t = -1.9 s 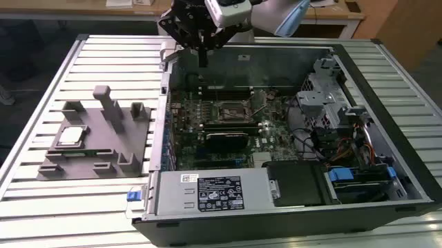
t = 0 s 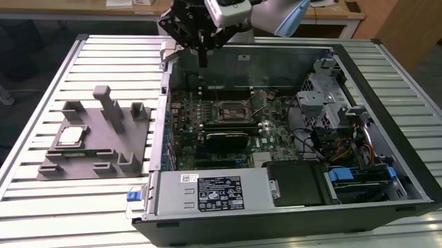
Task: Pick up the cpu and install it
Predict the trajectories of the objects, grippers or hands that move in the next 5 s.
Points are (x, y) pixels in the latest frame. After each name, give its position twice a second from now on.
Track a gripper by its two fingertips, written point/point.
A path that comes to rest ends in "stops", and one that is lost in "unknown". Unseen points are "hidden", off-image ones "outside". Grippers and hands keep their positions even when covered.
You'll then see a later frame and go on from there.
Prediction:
gripper: (204, 65)/(203, 65) (201, 65)/(201, 65) (197, 65)/(196, 65) (192, 65)/(191, 65) (186, 65)/(186, 65) (182, 65)/(181, 65) (177, 65)/(177, 65) (171, 65)/(171, 65) (165, 65)/(165, 65) (159, 65)/(159, 65) (153, 65)/(152, 65)

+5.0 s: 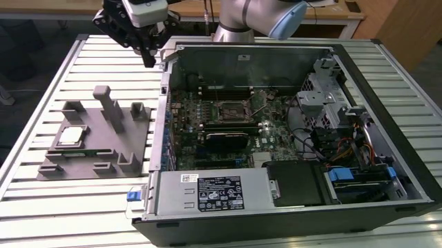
gripper: (153, 65)/(152, 65) (146, 65)/(146, 65) (140, 65)/(140, 65) (133, 65)/(133, 65) (126, 65)/(126, 65) (118, 65)/(118, 65) (111, 65)/(111, 65) (103, 65)/(103, 65) (97, 65)/(96, 65) (90, 65)/(90, 65) (84, 65)/(84, 65)

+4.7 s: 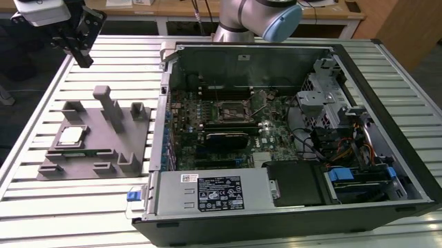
gripper: (88, 65)/(88, 65) (83, 64)/(82, 64) (77, 64)/(76, 64) (73, 66)/(73, 66) (72, 68)/(72, 68) (71, 71)/(71, 71) (70, 74)/(70, 74) (69, 76)/(69, 76) (69, 79)/(68, 79) (68, 82)/(68, 82) (68, 84)/(68, 84)

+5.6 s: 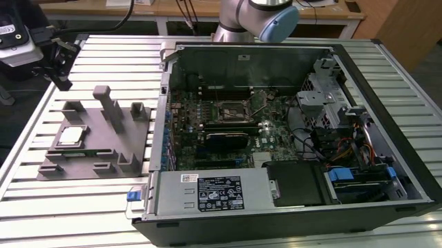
gripper: (68, 87)/(67, 87) (68, 89)/(67, 89) (67, 91)/(67, 91) (66, 93)/(66, 93) (67, 96)/(66, 96) (67, 96)/(66, 96) (67, 96)/(66, 96) (66, 96)/(65, 96) stops

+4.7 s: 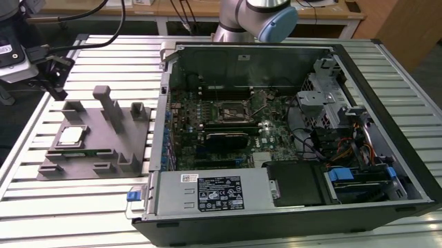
gripper: (63, 97)/(63, 97) (62, 98)/(62, 98) (62, 99)/(62, 99) (61, 100)/(61, 100) (61, 101)/(61, 101) (61, 102)/(61, 102) (61, 103)/(61, 103) (61, 104)/(60, 104) (60, 104)/(60, 104) stops

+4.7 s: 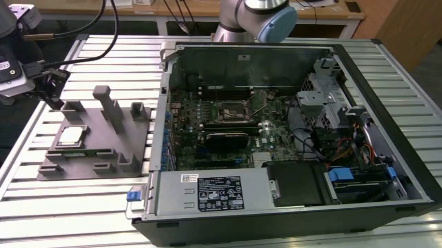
gripper: (60, 106)/(60, 106) (60, 108)/(60, 108) (60, 111)/(60, 111) (60, 114)/(59, 114) (60, 117)/(60, 117) (61, 119)/(61, 119) (63, 121)/(62, 121) (64, 124)/(64, 124) (65, 126)/(65, 126) (67, 128)/(66, 128) (68, 130)/(68, 130)

